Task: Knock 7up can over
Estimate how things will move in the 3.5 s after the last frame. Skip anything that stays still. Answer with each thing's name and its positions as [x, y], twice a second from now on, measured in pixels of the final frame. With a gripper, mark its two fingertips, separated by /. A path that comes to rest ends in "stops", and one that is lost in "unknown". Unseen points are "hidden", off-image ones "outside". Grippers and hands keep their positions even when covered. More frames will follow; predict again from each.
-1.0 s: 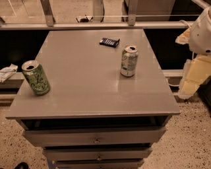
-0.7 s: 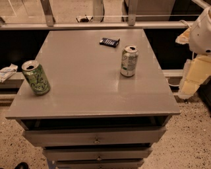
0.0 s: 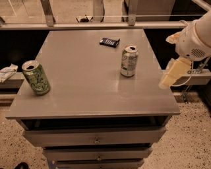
silver 7up can: [129, 61] [129, 61] [129, 61] [125, 59] [120, 57] [100, 60] [77, 66] [81, 64]
robot gripper: [163, 86]/[167, 40] [145, 80]/[155, 42] [130, 75]/[143, 44] [118, 69]/[130, 41] [106, 64]/[118, 39] [94, 64]/[104, 40] [92, 65]/[101, 42] [96, 63]/[106, 38]

